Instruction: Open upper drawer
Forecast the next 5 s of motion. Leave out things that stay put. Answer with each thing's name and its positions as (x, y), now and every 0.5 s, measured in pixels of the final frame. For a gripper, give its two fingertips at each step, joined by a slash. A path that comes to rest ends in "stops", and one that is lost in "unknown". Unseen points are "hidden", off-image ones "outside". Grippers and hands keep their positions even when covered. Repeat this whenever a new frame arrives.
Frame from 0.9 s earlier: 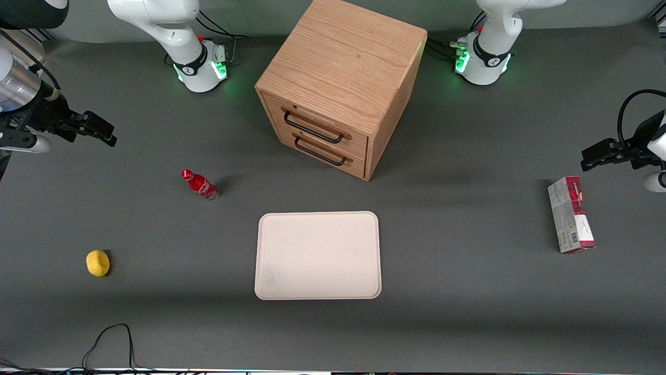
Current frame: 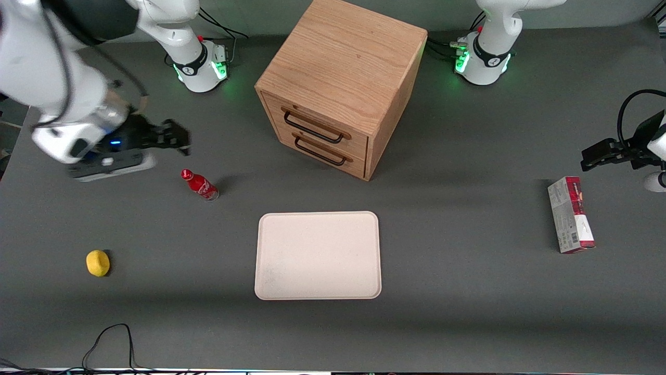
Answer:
wooden upper drawer with black handle: (337, 85) (337, 85) (337, 85) (337, 85) (337, 85) (337, 85) (330, 97) (320, 116) (309, 136) (300, 152) (295, 161)
gripper: (146, 161)/(186, 152) (254, 129)/(283, 101) (281, 138)/(299, 107) (286, 149)/(301, 119) (294, 155)/(309, 126) (301, 161)/(315, 132) (300, 171)/(313, 141) (280, 194)/(295, 165) (261, 218)/(277, 188) (246, 236)/(265, 206) (221, 255)/(245, 224)

